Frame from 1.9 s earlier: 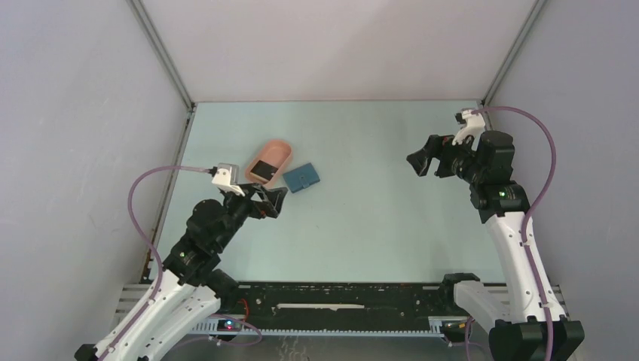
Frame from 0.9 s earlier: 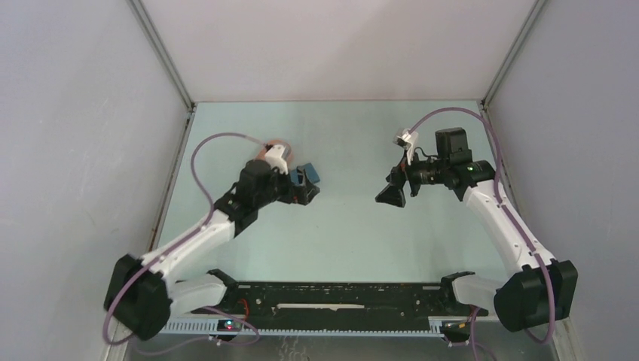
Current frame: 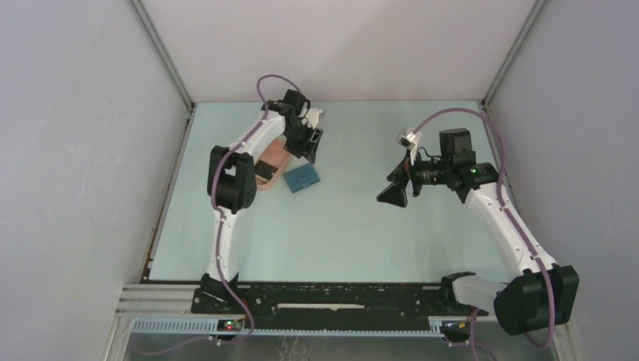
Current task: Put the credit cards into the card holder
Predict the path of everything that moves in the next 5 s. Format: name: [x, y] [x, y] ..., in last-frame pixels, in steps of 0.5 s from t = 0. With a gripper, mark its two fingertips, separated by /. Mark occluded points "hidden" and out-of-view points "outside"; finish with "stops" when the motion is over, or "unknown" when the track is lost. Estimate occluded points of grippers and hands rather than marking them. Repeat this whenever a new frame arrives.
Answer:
blue card holder: [302, 178] [302, 179] [315, 198] [339, 226] [356, 230] stops
robot's left gripper: [302, 158]/[314, 162] [303, 169]/[313, 172] [311, 183]/[311, 183] [332, 213]/[332, 213] [350, 218]/[350, 218] [349, 219]/[349, 219] [348, 222]/[348, 222] [343, 225]/[343, 225] [337, 223]/[342, 221] [332, 228]/[345, 227] [343, 228]/[360, 231]
robot's right gripper: [377, 197]/[386, 179] [375, 200]/[384, 181] [375, 203]/[382, 183] [373, 228]/[372, 202] [369, 239]/[365, 219] [362, 239]/[360, 225] [360, 238]/[359, 227] [359, 237]/[359, 237] [370, 228]/[370, 228] [366, 227]/[366, 227] [365, 227]/[365, 227]

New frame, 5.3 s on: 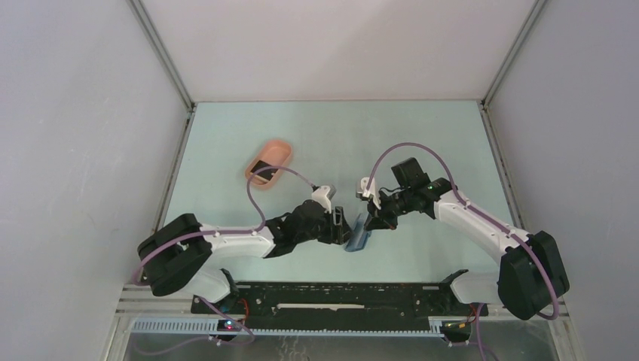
robot's left gripper: [341, 231]/[354, 233] [339, 233]/[339, 233] [339, 236]/[339, 236] [337, 234]/[337, 234] [337, 233]/[337, 233] [342, 235]/[342, 235] [338, 237]/[346, 236] [340, 241]/[349, 239] [341, 238]/[341, 238] [342, 241]/[344, 240] [324, 236]/[331, 235]
robot's right gripper: [365, 227]/[365, 227] [378, 225]/[378, 225] [383, 226]/[386, 212] [368, 239]/[368, 230] [368, 241]/[369, 234] [357, 233]/[358, 227] [347, 229]/[350, 225] [343, 227]/[346, 227] stops

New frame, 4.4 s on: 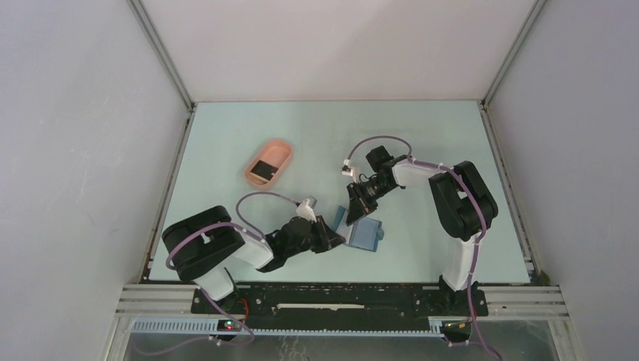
robot's left gripper: [343, 239]/[344, 239] [326, 240]/[332, 239] [284, 196]/[298, 195] [252, 170]/[275, 161] [252, 168]/[269, 153] [253, 173]/[269, 158] [254, 180]/[270, 165] [257, 175]/[267, 166] [255, 164]/[266, 155] stops
robot's right gripper: [347, 224]/[348, 223] [342, 225]/[342, 225] [342, 226]/[342, 226] [342, 226]/[342, 226] [343, 225]/[343, 225] [343, 225]/[343, 225] [343, 225]/[343, 225] [343, 225]/[343, 225] [344, 224]/[344, 224] [342, 220]/[343, 219] [336, 197]/[338, 195]

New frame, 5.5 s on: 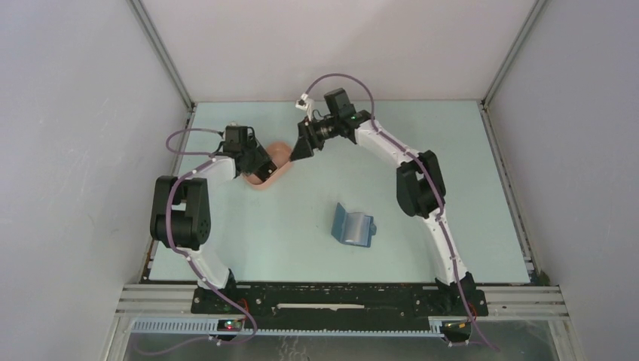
black credit card: [265, 169] [265, 168] [265, 168] [266, 165] [267, 162] [270, 158] [270, 158] [270, 158] [269, 156] stops
robot's left gripper: [259, 166]/[269, 158] [263, 162]/[273, 154] [263, 162]/[273, 153] [266, 159]/[274, 150] [266, 159]/[275, 150] [263, 155]/[274, 144] [264, 158]/[275, 147] [265, 159]/[276, 147] [261, 163]/[274, 149] [250, 156]/[259, 143] [255, 151]/[259, 141]
robot's right gripper: [290, 159]/[295, 153] [276, 159]/[283, 154] [275, 162]/[282, 158] [270, 165]/[275, 162] [274, 164]/[274, 164] [274, 160]/[274, 160] stops

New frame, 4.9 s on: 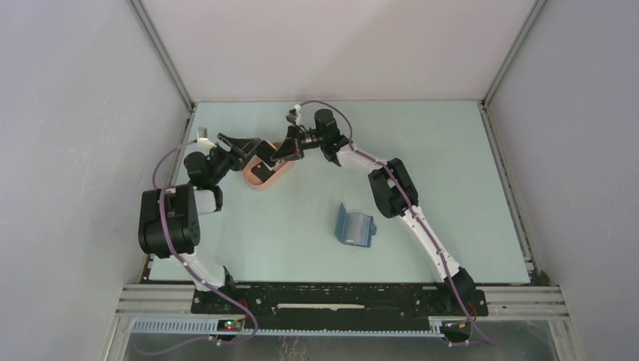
black credit card: [267, 153] [267, 153] [266, 155] [265, 156] [265, 156] [264, 156] [263, 155] [264, 155] [263, 158] [261, 162] [260, 166]
robot's left gripper: [255, 149]/[259, 139] [250, 158]/[255, 146] [261, 158]/[264, 150] [266, 151]/[266, 151] [262, 154]/[262, 154] [261, 152]/[261, 152] [261, 148]/[261, 148] [264, 149]/[264, 144] [268, 149]/[268, 149] [264, 156]/[264, 156] [262, 164]/[263, 164]

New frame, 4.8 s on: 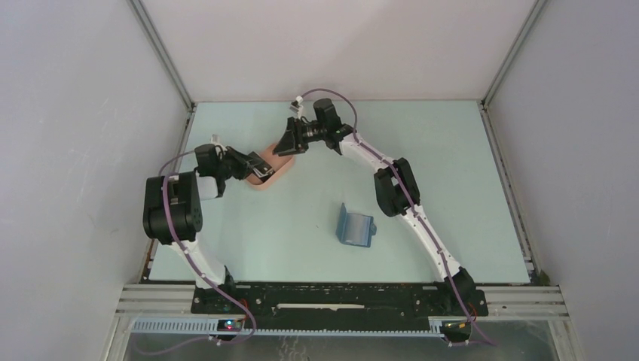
black credit card: [260, 165] [263, 165] [268, 163] [273, 161] stops
gold credit card with black stripe: hidden hidden hidden hidden [269, 156] [300, 183] [323, 215] [332, 228] [341, 234] [350, 238] [354, 242]
robot's left gripper: [262, 161]/[262, 161] [262, 164]/[263, 163] [262, 164]/[263, 164] [262, 164]/[262, 164] [257, 146]/[257, 146] [303, 182]/[303, 182] [325, 217]/[325, 217] [334, 226]/[334, 226] [347, 235]/[347, 235] [353, 235]/[353, 235] [340, 220]/[347, 230]
robot's right gripper: [273, 153]/[278, 155] [269, 160]/[274, 161] [269, 160]/[275, 161] [270, 160]/[275, 160] [283, 149]/[287, 146] [371, 193]/[377, 170] [376, 226]/[376, 206] [374, 236]/[369, 214] [360, 236]/[357, 220] [355, 230]/[355, 228] [360, 231]/[360, 231]

